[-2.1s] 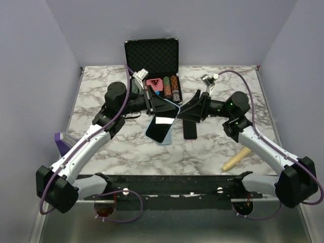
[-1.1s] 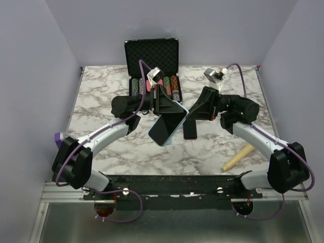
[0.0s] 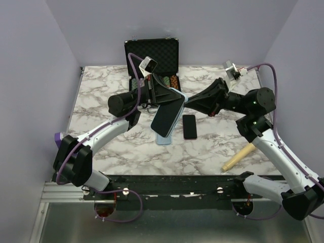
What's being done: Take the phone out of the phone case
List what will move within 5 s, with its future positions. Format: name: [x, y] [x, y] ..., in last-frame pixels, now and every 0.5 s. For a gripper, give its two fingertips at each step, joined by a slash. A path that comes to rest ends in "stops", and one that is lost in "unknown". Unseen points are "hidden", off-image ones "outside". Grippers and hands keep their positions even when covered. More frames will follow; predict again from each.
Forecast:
black smartphone: [169, 113] [172, 111] [175, 127] [178, 122] [177, 124] [172, 125] [168, 116] [169, 113] [168, 112] [168, 104] [173, 110]
light blue phone case: [170, 113] [172, 111] [175, 127] [178, 122] [177, 124] [172, 125] [168, 116] [169, 113] [168, 112] [168, 104] [173, 110]
robot's left gripper: [184, 97]/[183, 97] [185, 92]/[184, 91] [191, 112]/[190, 112] [194, 107]/[193, 107] [194, 109]/[193, 108] [186, 111]/[186, 110] [178, 98]/[178, 97] [179, 95]/[179, 94] [177, 94]/[177, 93] [176, 86]/[175, 85] [177, 85]/[177, 84]
robot's right gripper: [181, 102]/[181, 102] [183, 100]/[182, 94] [181, 124]/[177, 116] [185, 118]/[178, 112] [185, 121]/[175, 112] [181, 127]/[179, 119] [177, 135]/[175, 130] [173, 137]/[171, 133] [171, 135]/[171, 134] [170, 122]/[170, 122] [172, 119]/[173, 119]

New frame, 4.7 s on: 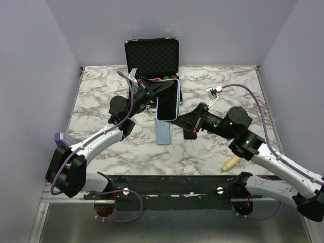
black smartphone: [168, 100] [176, 114] [170, 117] [167, 118] [166, 118] [164, 119] [167, 127] [172, 140] [176, 141] [191, 130] [196, 133]
light blue phone case: [168, 100] [176, 114] [170, 117] [167, 118] [166, 118] [164, 118] [164, 124] [161, 129] [149, 113] [149, 132] [154, 151]
robot's left gripper: [175, 83]/[175, 82] [185, 95]/[185, 94] [176, 98]/[177, 98] [174, 99]/[175, 98] [174, 98]/[174, 98] [174, 100]/[175, 99] [171, 110]/[171, 110] [171, 116]/[171, 115] [150, 94]/[151, 94] [157, 135]/[158, 134] [151, 137]/[152, 136]
robot's right gripper: [171, 118]/[171, 118] [170, 123]/[175, 122] [178, 130]/[186, 127] [176, 126]/[177, 125] [171, 127]/[171, 127] [165, 125]/[165, 126] [168, 139]/[168, 139] [173, 145]/[173, 145] [175, 149]/[175, 149] [195, 131]/[195, 131] [196, 138]/[196, 138]

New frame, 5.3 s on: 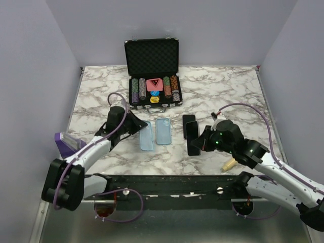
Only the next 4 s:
black smartphone: [193, 138] [195, 134] [210, 129] [208, 125] [206, 126] [205, 123] stops
robot's left gripper: [146, 124]/[147, 124] [149, 122]/[150, 121] [147, 121]/[148, 120] [141, 125]/[149, 119] [131, 121]/[141, 114] [137, 120]/[148, 116] [136, 119]/[147, 116] [129, 114]/[142, 112] [113, 109]/[126, 107]
robot's right gripper: [193, 142]/[193, 142] [196, 138]/[196, 138] [209, 132]/[209, 132] [208, 129]/[208, 129] [206, 130]/[206, 130] [205, 126]/[207, 126] [205, 123]/[213, 126] [215, 110]/[230, 115] [226, 108]/[242, 108]

